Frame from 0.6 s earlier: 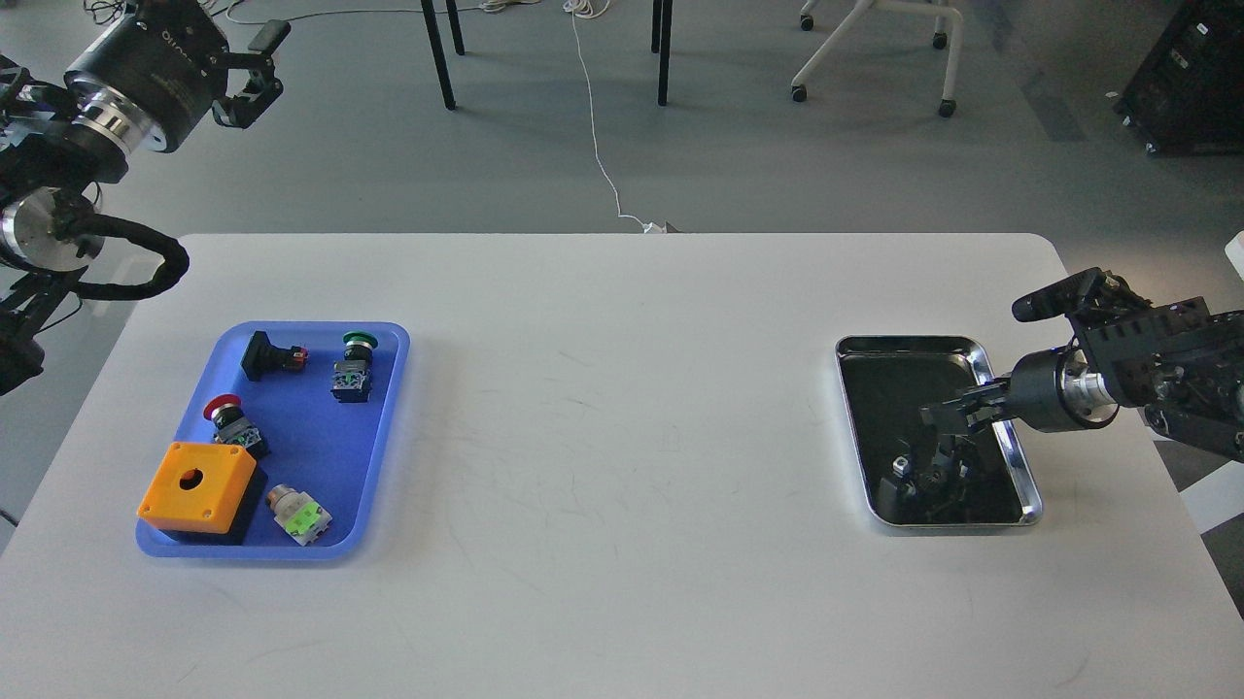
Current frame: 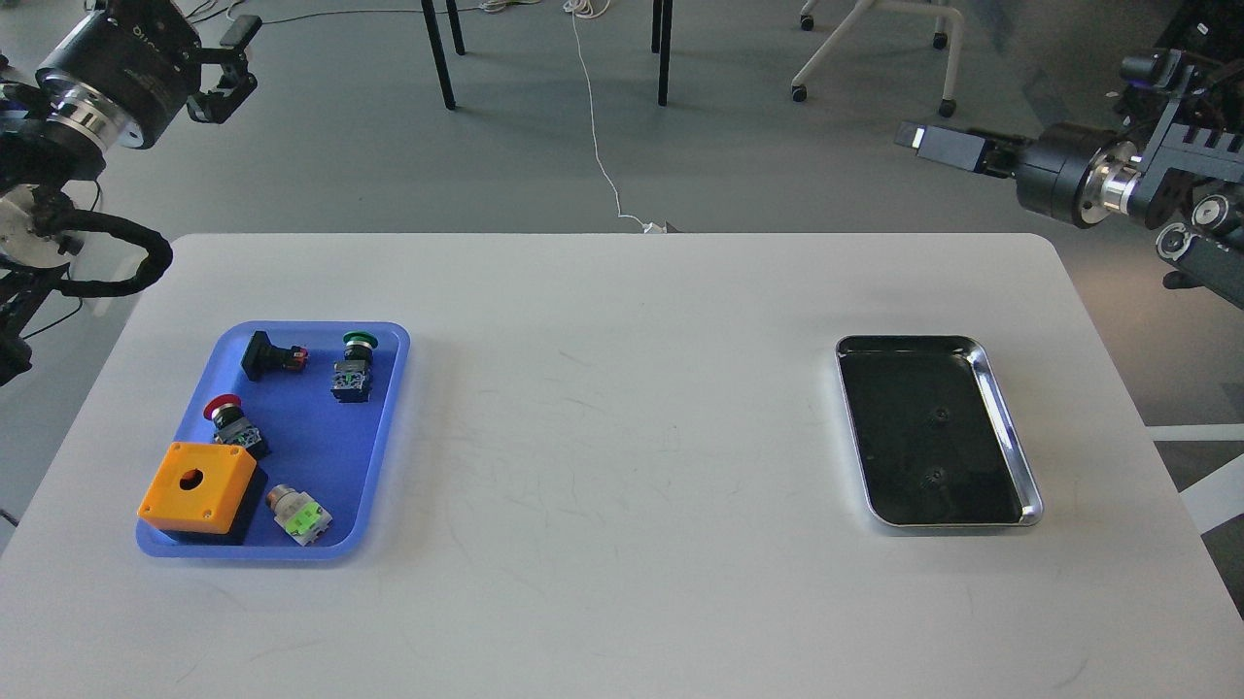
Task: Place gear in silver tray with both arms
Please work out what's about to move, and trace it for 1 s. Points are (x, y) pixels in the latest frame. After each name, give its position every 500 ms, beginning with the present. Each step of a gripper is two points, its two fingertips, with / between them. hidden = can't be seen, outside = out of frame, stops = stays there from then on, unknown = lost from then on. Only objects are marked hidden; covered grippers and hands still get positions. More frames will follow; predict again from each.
robot's left gripper: outside/(244, 16) outside outside/(344, 8)
robot's right gripper: (900, 139)/(956, 147) outside/(962, 14) outside

